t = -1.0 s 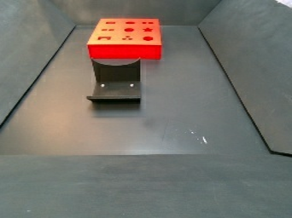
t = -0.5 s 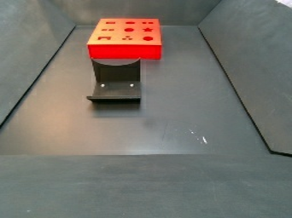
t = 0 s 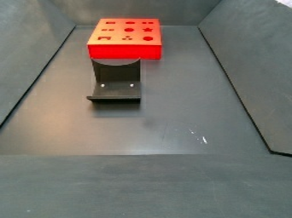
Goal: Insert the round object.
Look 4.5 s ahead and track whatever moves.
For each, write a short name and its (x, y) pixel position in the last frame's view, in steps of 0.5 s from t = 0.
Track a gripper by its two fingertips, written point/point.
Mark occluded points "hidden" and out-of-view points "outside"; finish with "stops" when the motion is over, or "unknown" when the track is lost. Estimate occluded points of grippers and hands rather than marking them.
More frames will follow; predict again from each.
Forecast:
green cylindrical peg: hidden hidden (128, 1) (124, 5) (126, 9) (127, 13) (129, 16) (129, 22) (129, 23) (130, 25)
robot gripper: outside outside outside outside outside (120, 6)/(132, 6) (122, 14)/(134, 14) (123, 20)/(135, 20) (123, 21)/(135, 20) (124, 24)/(136, 24)

